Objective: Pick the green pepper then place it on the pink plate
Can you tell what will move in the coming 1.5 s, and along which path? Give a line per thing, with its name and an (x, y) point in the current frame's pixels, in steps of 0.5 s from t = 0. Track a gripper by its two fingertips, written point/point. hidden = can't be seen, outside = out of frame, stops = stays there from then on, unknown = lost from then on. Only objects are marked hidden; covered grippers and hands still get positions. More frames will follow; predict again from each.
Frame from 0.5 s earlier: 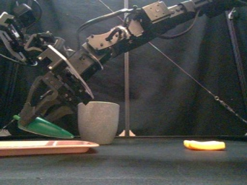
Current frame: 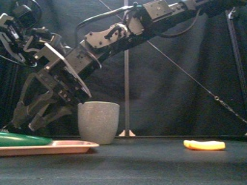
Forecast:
right gripper: (15, 126)/(32, 129) (52, 64)/(60, 72) (93, 38)/(94, 49) (124, 36)/(122, 47)

